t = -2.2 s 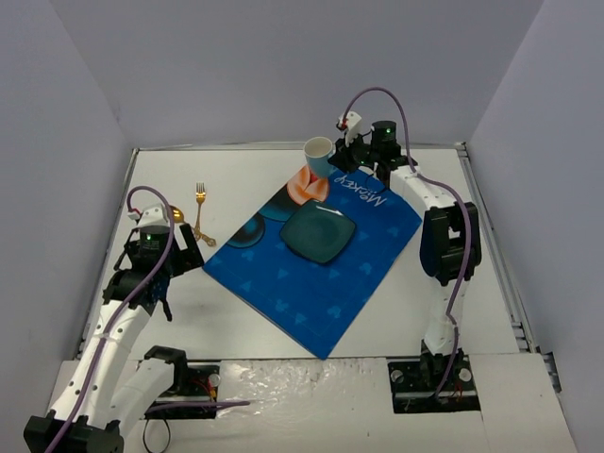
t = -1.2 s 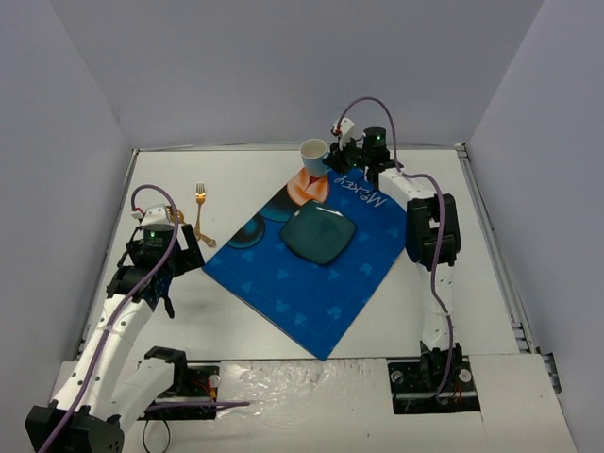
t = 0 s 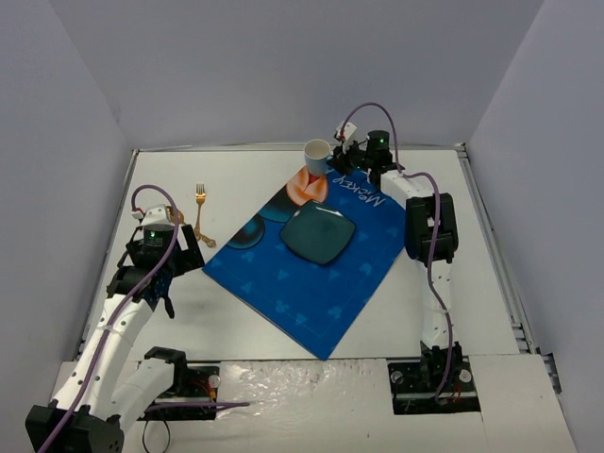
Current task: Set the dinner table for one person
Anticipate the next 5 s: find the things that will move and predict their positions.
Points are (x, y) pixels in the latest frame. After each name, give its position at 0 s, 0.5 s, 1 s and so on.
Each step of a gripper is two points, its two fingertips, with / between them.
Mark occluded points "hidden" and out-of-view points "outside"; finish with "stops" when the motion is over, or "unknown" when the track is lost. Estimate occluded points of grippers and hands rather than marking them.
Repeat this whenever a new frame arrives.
gold fork: (199, 210) (199, 210) (199, 210) (199, 210) (199, 210) (200, 211) (201, 210) (202, 196) (231, 201) (267, 248) (271, 271)
robot's left gripper: (160, 266)/(193, 255) (160, 266)/(193, 255) (159, 266)/(192, 252) (169, 226)/(195, 211) (193, 206)/(209, 202) (200, 209)/(207, 208) (203, 209)/(203, 209) (204, 192)/(204, 192) (209, 175)/(209, 175) (269, 250)/(269, 250) (279, 266)/(279, 266)
robot's right gripper: (328, 161)/(329, 159) (335, 167)/(341, 160) (358, 143)/(385, 131) (367, 176)/(397, 178) (372, 198)/(402, 198) (372, 205)/(403, 205) (372, 209)/(402, 208) (373, 210)/(403, 209) (373, 211)/(403, 210) (374, 212)/(405, 211) (374, 216)/(404, 215)

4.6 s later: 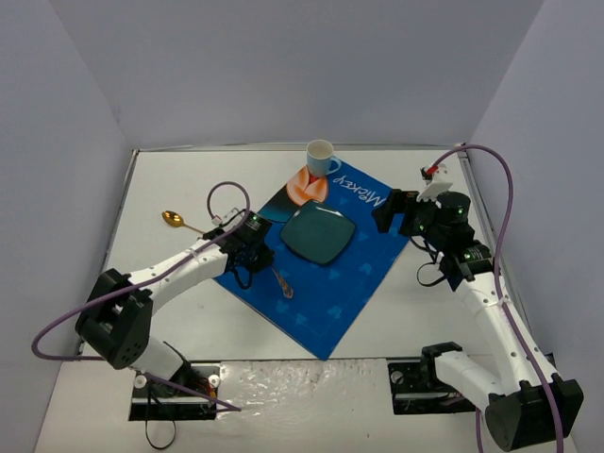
gold fork: (270, 266) (272, 272) (274, 278) (273, 282) stops
gold spoon: (189, 226) (189, 226) (189, 226) (189, 226) (189, 226) (189, 226) (189, 226) (189, 226) (190, 226) (190, 223) (202, 213)
robot's left gripper: (271, 260)/(271, 260) (279, 269)/(279, 269) (273, 275)/(273, 275) (272, 279)/(272, 279) (271, 283)/(275, 276) (215, 246)/(231, 225) (157, 245)/(173, 226) (156, 229)/(169, 216) (161, 217)/(169, 211) (172, 215)/(173, 214) (165, 195)/(165, 195)
robot's right gripper: (374, 212)/(404, 211) (374, 216)/(404, 215) (374, 221)/(403, 220) (373, 222)/(403, 221) (373, 224)/(402, 223) (372, 220)/(401, 217) (366, 224)/(394, 219) (365, 224)/(393, 219) (366, 222)/(394, 216) (365, 222)/(393, 216) (344, 223)/(371, 212)

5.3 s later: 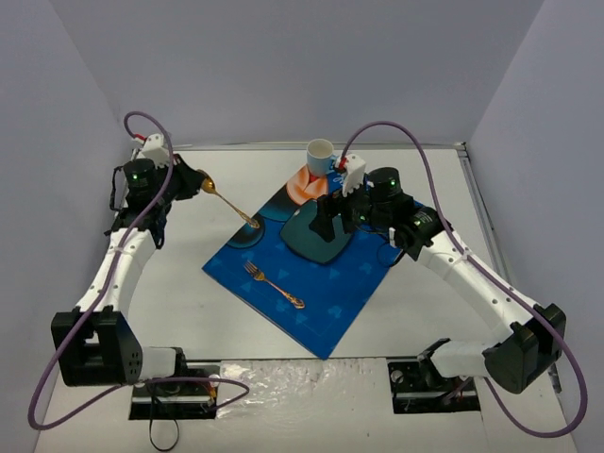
gold spoon: (225, 198) (265, 217) (276, 225) (280, 224) (291, 228) (333, 218) (365, 202) (364, 198) (364, 199) (362, 197) (356, 197)
robot's left gripper: (202, 176)/(202, 176) (241, 187)/(241, 187) (254, 193)/(254, 193) (258, 193)/(258, 193) (256, 202)/(264, 203) (213, 213)/(243, 208) (172, 237)/(206, 229) (165, 243)/(199, 235) stops
robot's right gripper: (310, 227)/(334, 210) (280, 237)/(292, 223) (273, 229)/(280, 222) (274, 229)/(277, 226) (282, 229)/(282, 229) (330, 217)/(330, 217) (364, 201)/(364, 201) (360, 201)/(360, 201) (362, 199)/(362, 199) (360, 194)/(360, 194) (352, 197)/(352, 197)

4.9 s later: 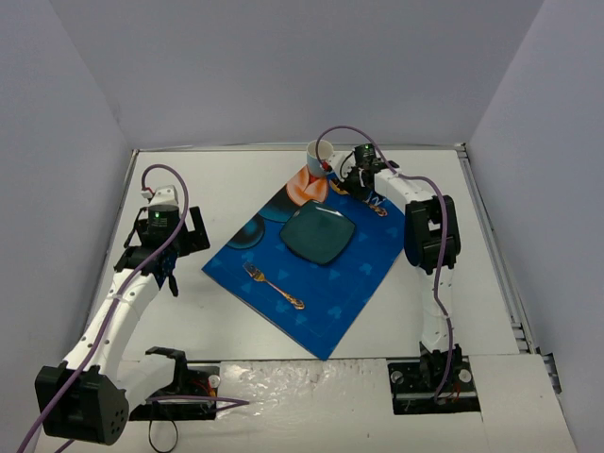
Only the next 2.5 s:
robot's left gripper: (167, 245)/(201, 237) (167, 245)/(201, 237) (167, 247)/(201, 239) (134, 233)/(173, 222) (121, 236)/(164, 227) (115, 231)/(159, 223)
robot's right gripper: (353, 195)/(353, 195) (351, 196)/(352, 194) (347, 197)/(363, 178) (401, 167)/(439, 157) (457, 203)/(503, 212) (472, 203)/(517, 218)

